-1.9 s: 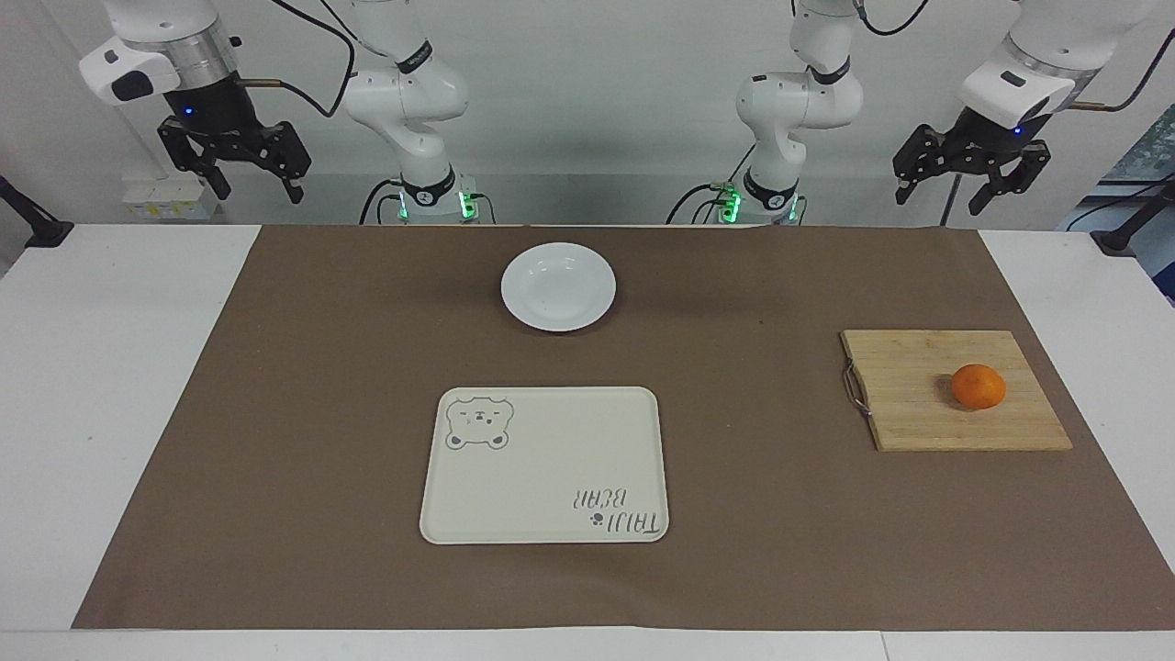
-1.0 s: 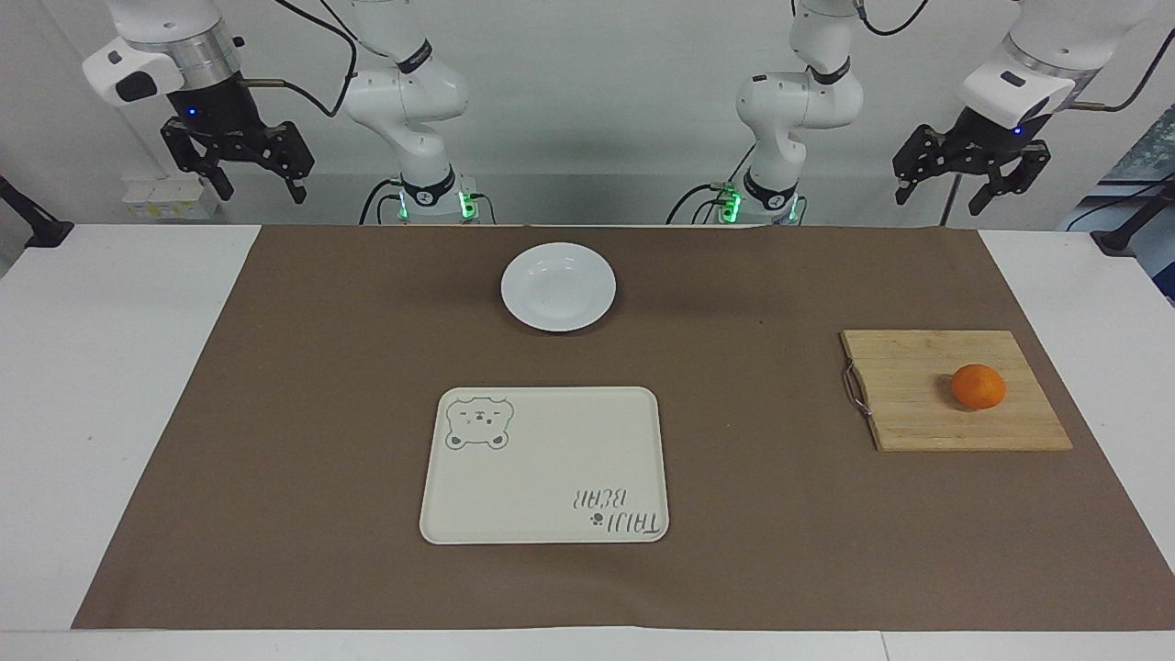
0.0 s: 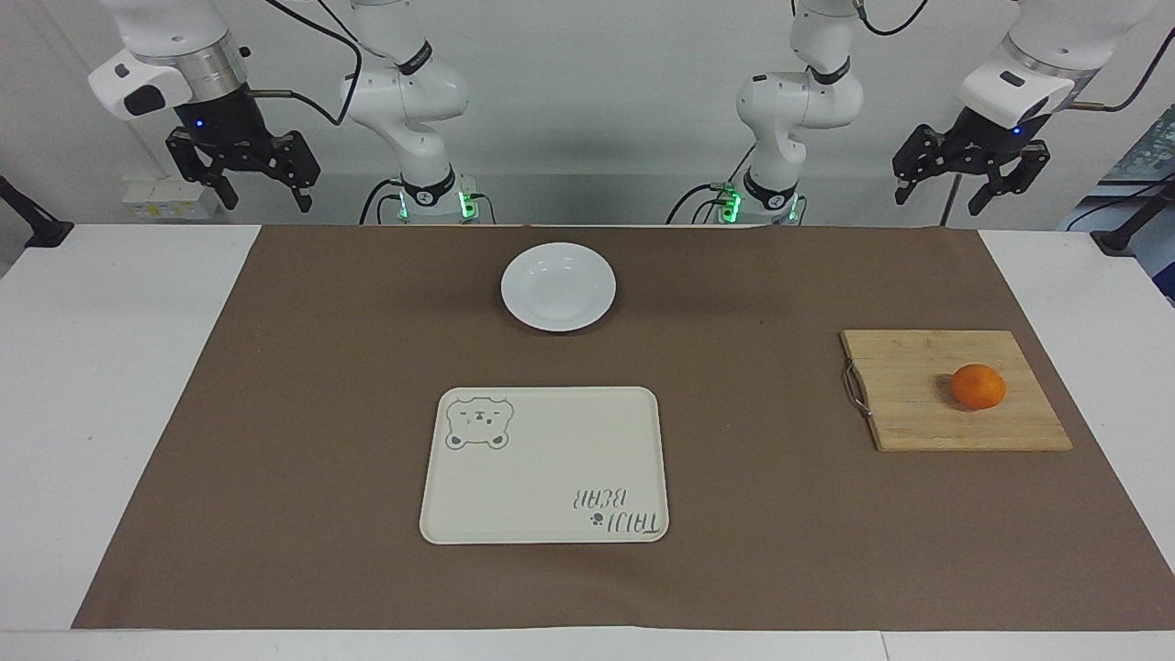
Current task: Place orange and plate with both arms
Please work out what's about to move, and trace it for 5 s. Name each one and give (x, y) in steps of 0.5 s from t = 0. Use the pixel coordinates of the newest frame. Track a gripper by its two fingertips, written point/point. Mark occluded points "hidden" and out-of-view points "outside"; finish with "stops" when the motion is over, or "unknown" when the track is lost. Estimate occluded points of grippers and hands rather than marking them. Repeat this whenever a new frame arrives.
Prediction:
orange: (977, 386) (977, 386) (977, 386) (977, 386) (977, 386) (977, 386) (979, 386) (984, 386) (990, 384) (971, 382) (914, 370)
robot's left gripper: (904, 199)/(972, 208) (904, 200)/(972, 209) (903, 201)/(972, 210) (922, 212)/(990, 219) (969, 276)/(1032, 279) (987, 341)/(1046, 342) (956, 388)/(1009, 389) (958, 391)/(1011, 392) (965, 386)/(1019, 386) (971, 387)/(1015, 387) (909, 369)/(956, 377)

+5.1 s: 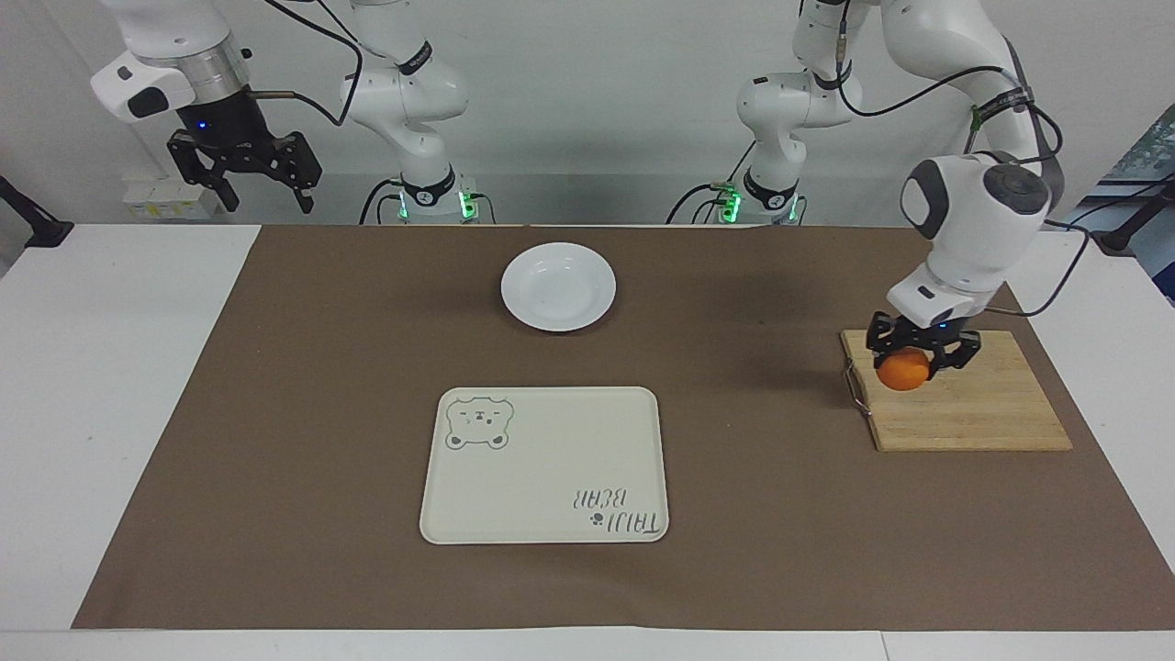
orange: (903, 367) (716, 336) (589, 277) (564, 278) stops
robot's left gripper: (881, 367)/(928, 376) (692, 337)/(733, 347) (567, 276)/(603, 287) (543, 278)/(577, 289) (539, 276)/(582, 289) (562, 275)/(609, 285) (677, 291)/(728, 300) (795, 293)/(852, 305) (858, 236)/(926, 246) (886, 233)/(956, 240) (877, 224)/(943, 232)
robot's right gripper: (236, 206)/(306, 208) (236, 206)/(306, 208) (236, 206)/(306, 208) (236, 206)/(306, 208) (236, 206)/(306, 208) (235, 206)/(304, 208) (237, 207)/(306, 209) (267, 219)/(332, 217) (329, 246)/(383, 236) (387, 266)/(434, 252) (430, 290)/(467, 268)

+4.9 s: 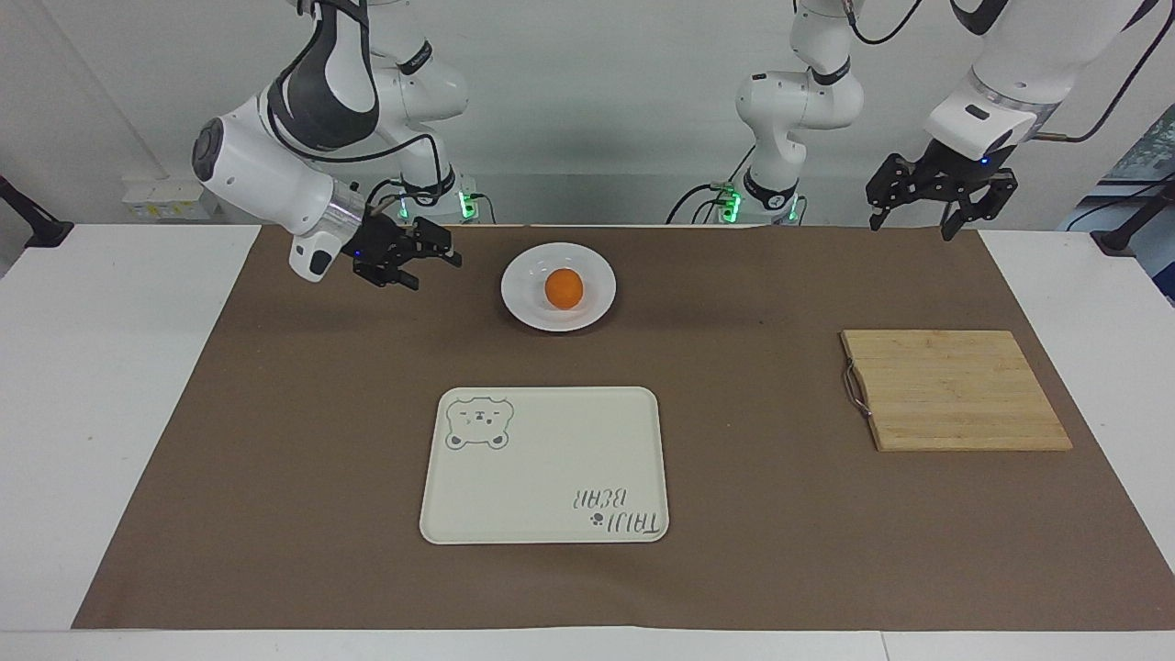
orange: (564, 286) (564, 286) (564, 286) (564, 286) (564, 286) (564, 286) (564, 286) (571, 286) (585, 273) (555, 265) (588, 269)
white plate: (558, 286) (558, 286) (558, 286) (558, 286) (558, 286) (558, 286) (558, 286) (564, 285) (568, 281) (573, 287) (583, 294)
robot's right gripper: (420, 285)/(459, 264) (453, 296)/(486, 270) (471, 307)/(499, 280) (489, 310)/(514, 282) (492, 303)/(515, 277) (502, 298)/(525, 272) (513, 295)/(536, 270) (525, 289)/(534, 280) (529, 286)/(530, 285) (532, 290)/(533, 289) (540, 293)/(542, 292)

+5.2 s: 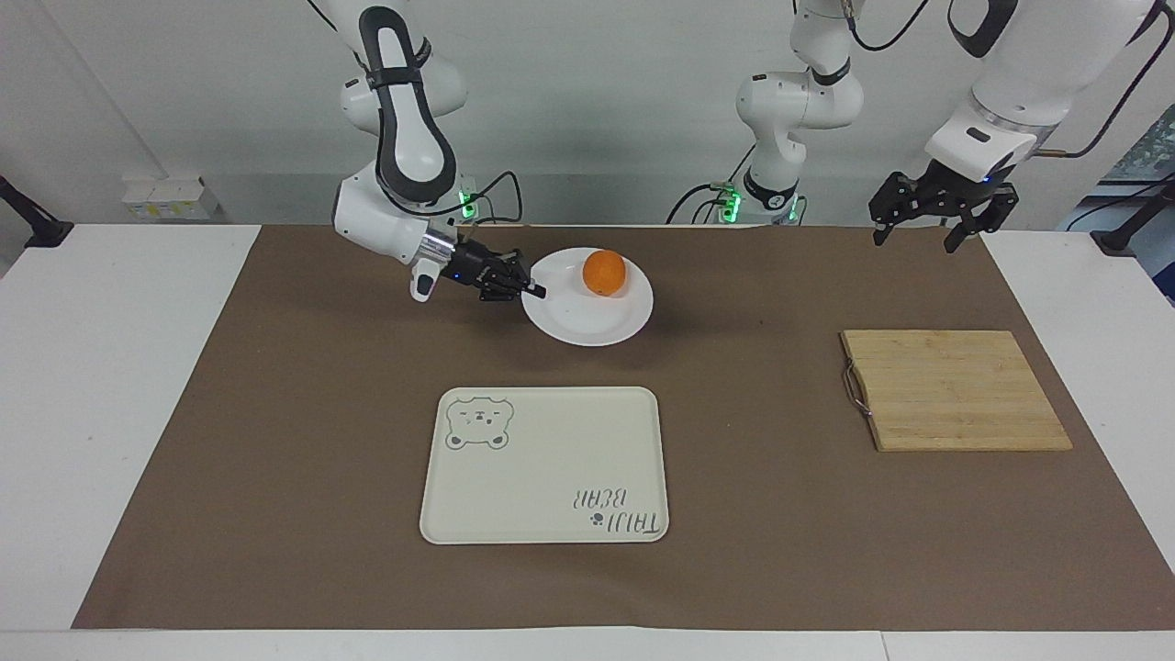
orange: (604, 272) (589, 303) (592, 363) (577, 439) (585, 463) (583, 470) (587, 458) (581, 461) (573, 466) stops
white plate: (587, 297) (589, 330) (568, 373) (555, 421) (557, 450) (560, 451) (559, 449) (554, 450) stops
robot's right gripper: (543, 297)/(544, 296) (547, 325)/(548, 324) (520, 361)/(521, 360) (502, 414)/(504, 414) (509, 440)/(510, 439) (511, 441)/(512, 441) (511, 439)/(512, 438) (507, 440)/(508, 440) (493, 449)/(509, 443) (449, 461)/(489, 446) (403, 460)/(455, 446)

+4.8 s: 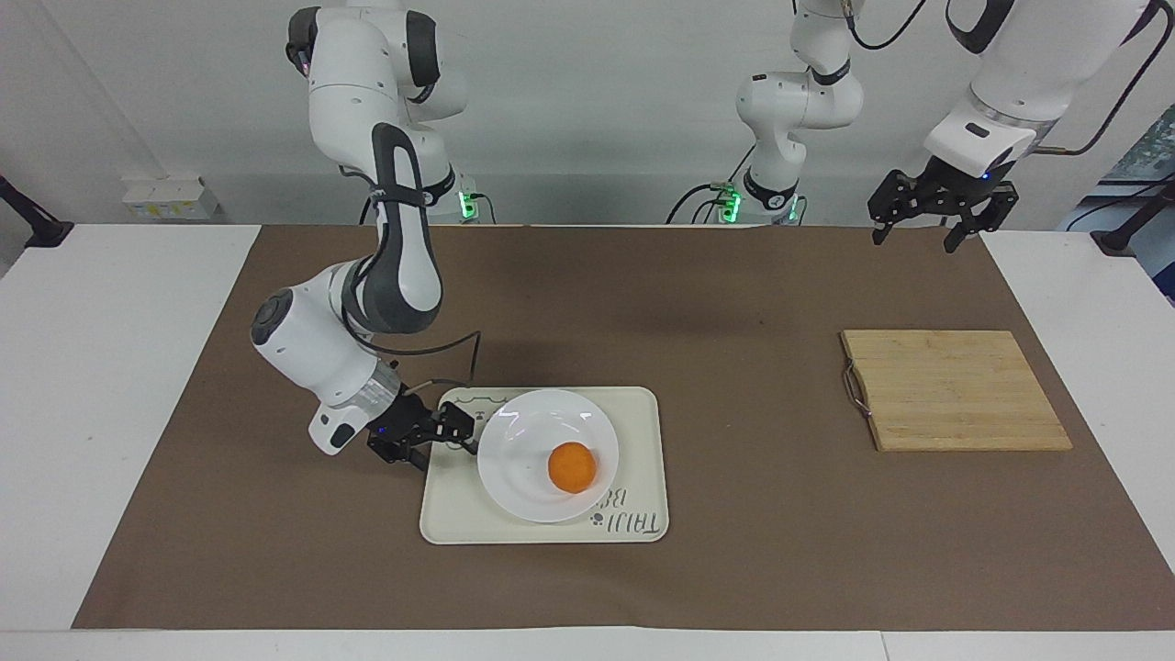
robot's right gripper: (425, 465)/(472, 450) (376, 433)/(433, 420) (340, 373)/(399, 371) (289, 319)/(345, 323) (228, 277)/(284, 283) (195, 237)/(260, 243) (213, 208)/(287, 210) (214, 188)/(289, 190) (240, 189)/(308, 192) (243, 196)/(311, 200) (247, 212)/(314, 215)

